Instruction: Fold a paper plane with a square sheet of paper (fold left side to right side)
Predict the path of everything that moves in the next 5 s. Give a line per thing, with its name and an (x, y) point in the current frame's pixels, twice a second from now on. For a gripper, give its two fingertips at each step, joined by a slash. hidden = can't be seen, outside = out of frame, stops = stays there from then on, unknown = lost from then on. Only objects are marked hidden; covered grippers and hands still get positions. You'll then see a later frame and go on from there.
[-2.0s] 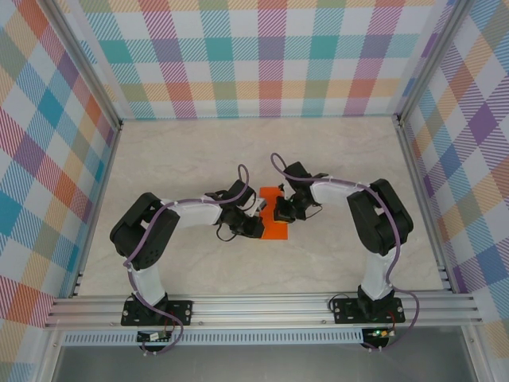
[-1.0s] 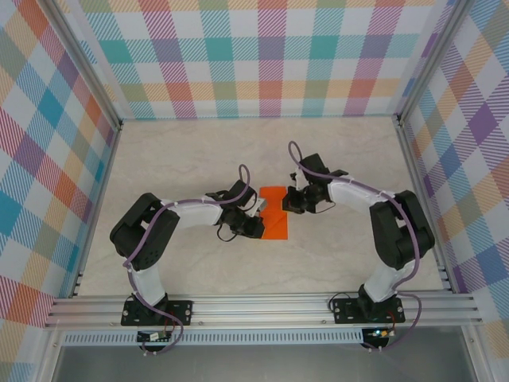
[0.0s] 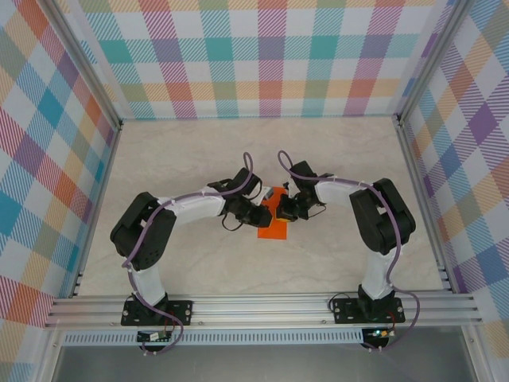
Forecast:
orange paper: (273, 213) (273, 213) (273, 213) (273, 213) (273, 213) (273, 213) (272, 212) (272, 211) (270, 189) (268, 167) (266, 146)
robot's left gripper: (267, 223)/(269, 224) (269, 229)/(270, 229) (263, 234)/(264, 234) (250, 237)/(253, 238) (253, 212)/(264, 212) (263, 212)/(263, 212) (260, 211)/(260, 211) (251, 210)/(262, 209) (230, 190)/(250, 186) (243, 166)/(253, 162) (252, 163)/(255, 161)
robot's right gripper: (278, 219)/(278, 219) (278, 219)/(278, 219) (278, 219)/(278, 219) (277, 217)/(279, 218) (290, 198)/(309, 203) (283, 209)/(299, 214) (271, 209)/(283, 215) (271, 211)/(274, 213) (273, 189)/(273, 189) (274, 153)/(274, 153) (270, 150)/(270, 150)

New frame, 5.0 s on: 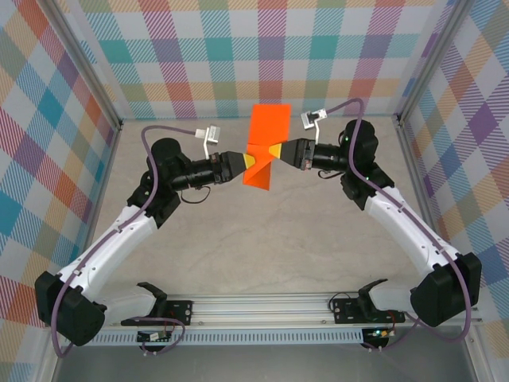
orange paper: (266, 146) (260, 166) (255, 186) (250, 207) (256, 216) stops
robot's left gripper: (252, 163)/(255, 161) (254, 164)/(254, 163) (245, 192)/(245, 192) (248, 217)/(248, 217) (263, 224)/(267, 226) (263, 225)/(279, 229) (222, 212)/(242, 206) (230, 220)/(244, 211) (238, 220)/(250, 211) stops
robot's right gripper: (270, 150)/(270, 150) (272, 154)/(274, 154) (312, 173)/(337, 176) (343, 187)/(376, 193) (342, 198)/(375, 203) (333, 202)/(365, 206) (293, 200)/(307, 203) (269, 199)/(270, 200) stops

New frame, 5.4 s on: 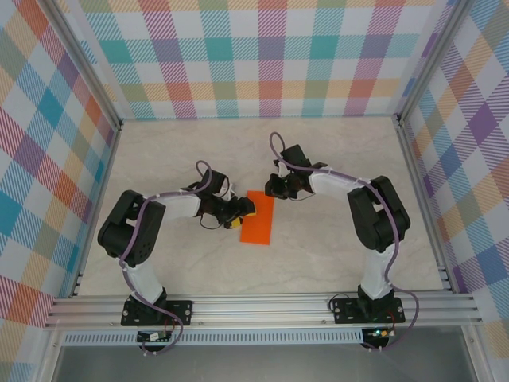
robot's left gripper: (244, 222)/(256, 214) (250, 220)/(254, 218) (253, 223)/(254, 223) (254, 225)/(254, 225) (255, 222)/(255, 222) (241, 224)/(251, 219) (252, 198)/(257, 195) (268, 206)/(271, 205) stops
robot's right gripper: (266, 194)/(267, 194) (274, 196)/(279, 197) (256, 251)/(271, 237) (245, 250)/(255, 234) (251, 239)/(251, 239) (252, 236)/(252, 236) (252, 238)/(252, 238) (254, 238)/(254, 238) (260, 232)/(260, 232) (270, 221)/(270, 221) (272, 225)/(272, 225)

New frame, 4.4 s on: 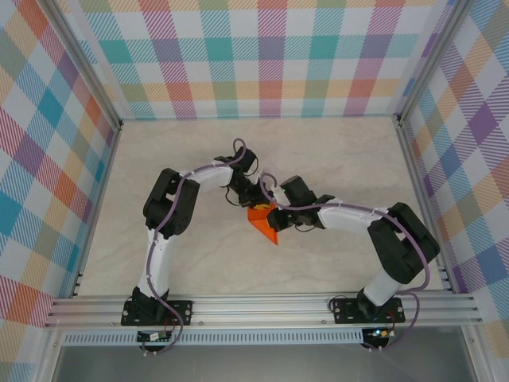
robot's left gripper: (267, 208)/(270, 207) (267, 208)/(269, 207) (267, 208)/(269, 208) (267, 208)/(269, 208) (267, 208)/(269, 208) (267, 203)/(272, 201) (256, 197)/(259, 196) (262, 215)/(264, 214) (265, 225)/(267, 224) (263, 228)/(265, 227) (263, 228)/(264, 228)
robot's right gripper: (268, 222)/(268, 222) (271, 225)/(271, 225) (270, 222)/(270, 222) (272, 222)/(272, 222) (273, 222)/(273, 222) (273, 223)/(273, 223) (274, 223)/(274, 223) (274, 223)/(274, 223) (274, 223)/(274, 223) (273, 223)/(273, 223) (272, 218)/(280, 217)

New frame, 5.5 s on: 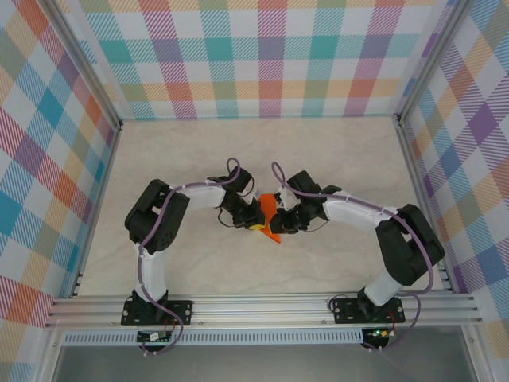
robot's left gripper: (263, 228)/(264, 228) (263, 228)/(264, 228) (263, 228)/(264, 228) (263, 228)/(264, 228) (263, 228)/(264, 228) (263, 228)/(264, 228) (263, 228)/(264, 227) (264, 221)/(266, 220) (273, 234)/(273, 234) (273, 234)/(273, 234) (269, 235)/(269, 235)
robot's right gripper: (271, 232)/(273, 232) (269, 238)/(270, 239) (271, 243)/(272, 243) (272, 245)/(272, 245) (280, 250)/(281, 250) (274, 239)/(274, 239) (276, 245)/(276, 245) stops

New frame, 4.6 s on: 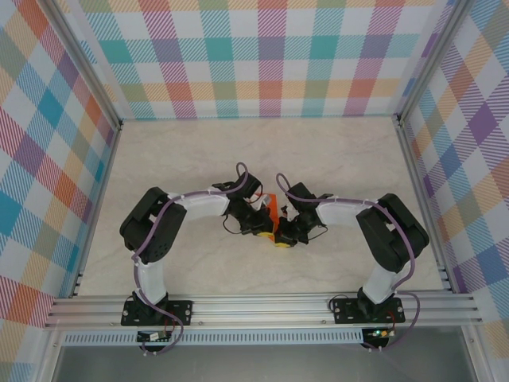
robot's left gripper: (272, 234)/(272, 234) (270, 234)/(270, 234) (269, 234)/(269, 234) (265, 228)/(266, 228) (272, 231)/(272, 231) (270, 232)/(270, 232) (267, 229)/(267, 229) (255, 219)/(255, 219) (239, 205)/(246, 203) (239, 215)/(250, 209) (250, 214)/(260, 209)
robot's right gripper: (276, 245)/(276, 245) (276, 245)/(276, 245) (276, 245)/(276, 245) (276, 245)/(276, 245) (276, 245)/(276, 245) (276, 245)/(276, 245) (276, 245)/(276, 245) (276, 245)/(276, 245) (276, 242)/(278, 243) (278, 220)/(288, 220) (279, 224)/(290, 224)

